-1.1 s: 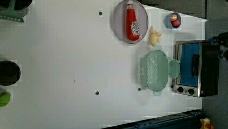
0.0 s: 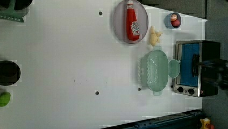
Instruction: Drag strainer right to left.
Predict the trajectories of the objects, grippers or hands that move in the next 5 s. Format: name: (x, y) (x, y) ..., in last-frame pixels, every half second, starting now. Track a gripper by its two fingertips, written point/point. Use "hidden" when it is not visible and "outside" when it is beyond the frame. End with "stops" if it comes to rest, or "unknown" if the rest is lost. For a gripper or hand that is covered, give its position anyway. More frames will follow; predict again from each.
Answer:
green oval strainer: (155, 71) (155, 71) (155, 71) (150, 70) (145, 69) (139, 69) (123, 76) (115, 73) (109, 69) (102, 67) (94, 70)
black robot gripper: (198, 64)/(202, 80) (171, 61)/(174, 76) (149, 60)/(151, 74) (142, 61)/(144, 75) (136, 60)/(138, 74) (130, 60)/(132, 73) (112, 66)/(114, 82) (103, 63)/(105, 79) (95, 58)/(97, 75) (87, 57)/(89, 74) (78, 60)/(81, 78)

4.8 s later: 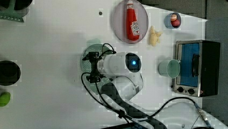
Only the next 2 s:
green oval strainer: (97, 69) (89, 71) stops
black robot gripper: (82, 60)/(85, 78) (73, 61)/(76, 79) (86, 61)/(91, 79) (123, 44)/(131, 63) outside

